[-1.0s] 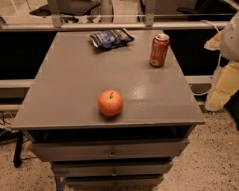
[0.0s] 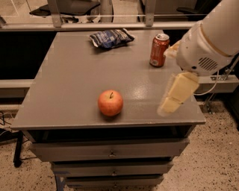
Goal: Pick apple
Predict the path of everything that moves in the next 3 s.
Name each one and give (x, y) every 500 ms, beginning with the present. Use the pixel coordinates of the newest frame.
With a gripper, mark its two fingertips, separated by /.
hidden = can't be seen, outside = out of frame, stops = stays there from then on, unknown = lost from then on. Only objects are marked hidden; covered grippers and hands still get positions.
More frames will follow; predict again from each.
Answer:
red apple: (111, 103) (111, 103) (111, 103) (111, 103) (111, 102) (115, 90) (120, 78)
robot gripper: (162, 113)/(165, 54) (138, 120)/(144, 65) (114, 127)/(122, 76) (108, 120)/(116, 83) (103, 113)/(109, 90) (107, 100)/(113, 79) (112, 87)/(117, 69)

